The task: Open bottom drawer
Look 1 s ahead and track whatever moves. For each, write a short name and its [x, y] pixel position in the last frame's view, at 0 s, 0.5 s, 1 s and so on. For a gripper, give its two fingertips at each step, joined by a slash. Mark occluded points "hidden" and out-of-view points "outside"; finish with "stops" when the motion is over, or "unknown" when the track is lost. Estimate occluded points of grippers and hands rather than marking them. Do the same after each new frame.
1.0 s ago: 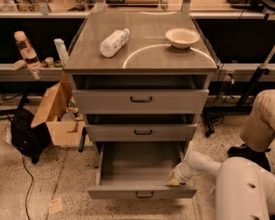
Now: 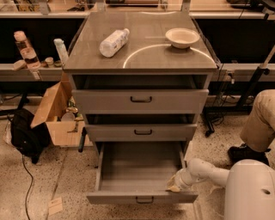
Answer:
white robot gripper with yellow fingers: [167, 184]/[166, 189] [168, 181]/[166, 190] [169, 175]/[166, 191]

